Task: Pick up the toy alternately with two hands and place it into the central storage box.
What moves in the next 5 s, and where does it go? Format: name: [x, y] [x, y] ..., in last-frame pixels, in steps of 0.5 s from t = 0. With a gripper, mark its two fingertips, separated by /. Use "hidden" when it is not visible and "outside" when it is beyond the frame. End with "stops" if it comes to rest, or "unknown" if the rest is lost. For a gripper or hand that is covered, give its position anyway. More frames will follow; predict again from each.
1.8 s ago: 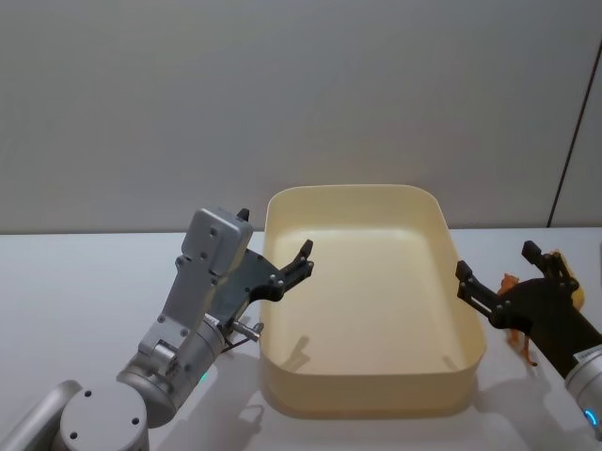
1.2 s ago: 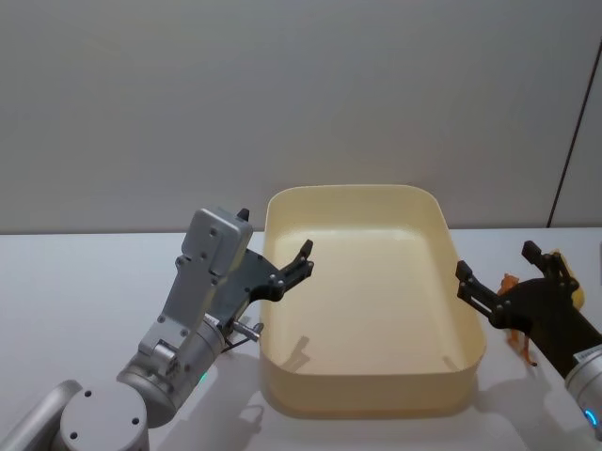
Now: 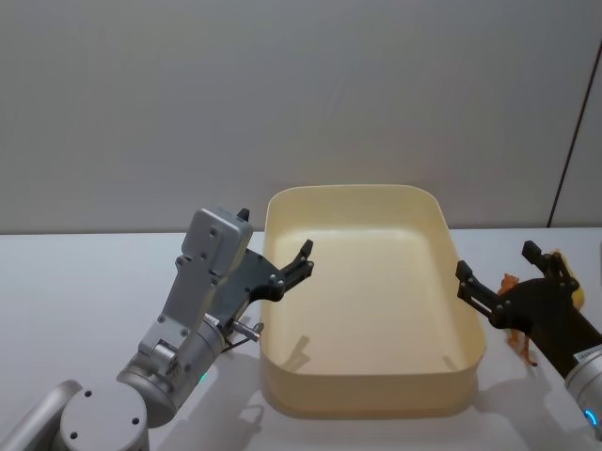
yellow toy animal: [563, 284] [563, 284] [563, 284] [563, 284] [563, 284] [563, 284] [564, 283] [564, 282] [564, 279] [563, 255] [552, 210]
robot's right gripper: [462, 264]/[524, 244] [462, 264]/[524, 244] [462, 264]/[525, 244] [489, 271]/[553, 251] [549, 288]/outside [561, 290]/outside [548, 286]/outside [533, 284]/[588, 278] [538, 282]/[567, 278] [549, 263]/[571, 260] [542, 213]/[564, 208]

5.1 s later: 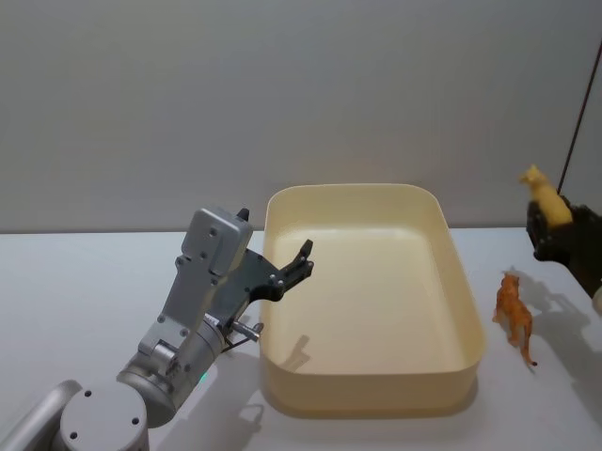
yellow toy animal: [546, 200] [488, 189] [401, 272] [352, 332] [342, 335] [336, 336] stops
robot's right gripper: [535, 205]/[557, 200] [483, 186]/[503, 179] [407, 199]/[432, 184] [340, 224]/[379, 192] [366, 217]/[407, 185] [446, 212]/[494, 184] [543, 252]/[600, 227] [555, 299]/outside [537, 320]/[590, 295] [501, 318]/[550, 295] [486, 321]/[530, 300]

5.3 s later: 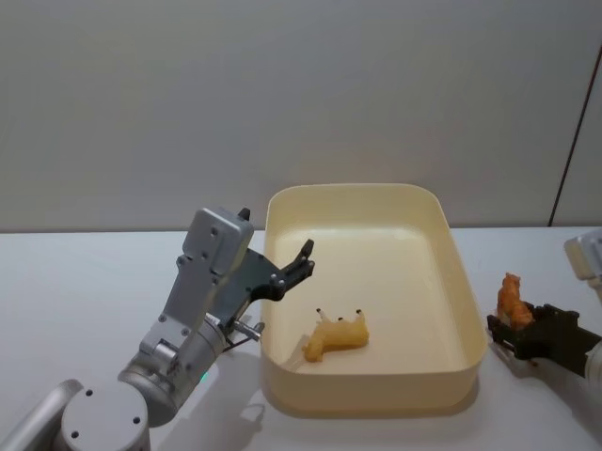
orange toy tiger: [514, 312] [515, 297] [525, 244] [486, 201] [424, 237] [391, 296] [386, 319] stops
robot's left gripper: [241, 214]/[302, 243] [242, 214]/[302, 243] [241, 214]/[302, 243] [242, 214]/[302, 243] [241, 214]/[302, 243] [241, 214]/[302, 243] [241, 214]/[302, 244] [217, 239]/[278, 265] [162, 288]/[225, 303] [159, 300]/[220, 314] [186, 295]/[241, 313]
robot's right gripper: [488, 319]/[520, 304] [500, 303]/[515, 296] [512, 253]/[527, 247] [479, 209]/[494, 200] [416, 220]/[429, 211] [372, 242]/[397, 221] [400, 230]/[442, 199] [426, 218]/[471, 188] [435, 214]/[480, 185] stops

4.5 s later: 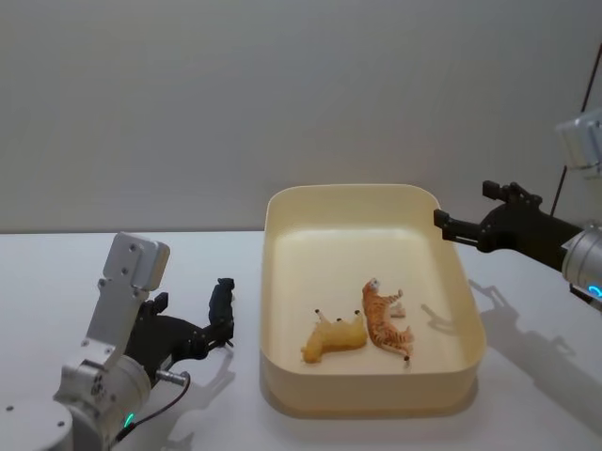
black toy panther: [221, 311] [221, 311] [221, 311] [221, 311] [226, 309] [230, 287] [235, 260] [240, 232] [283, 244] [325, 256] [331, 276]
robot's left gripper: [159, 300]/[220, 314] [186, 295]/[241, 313] [181, 298]/[236, 315] [194, 296]/[246, 312] [208, 297]/[244, 308] [214, 299]/[230, 304] [198, 274]/[214, 281] [220, 225]/[236, 234] [267, 198]/[281, 209] [316, 205]/[327, 218] [349, 213]/[367, 246]

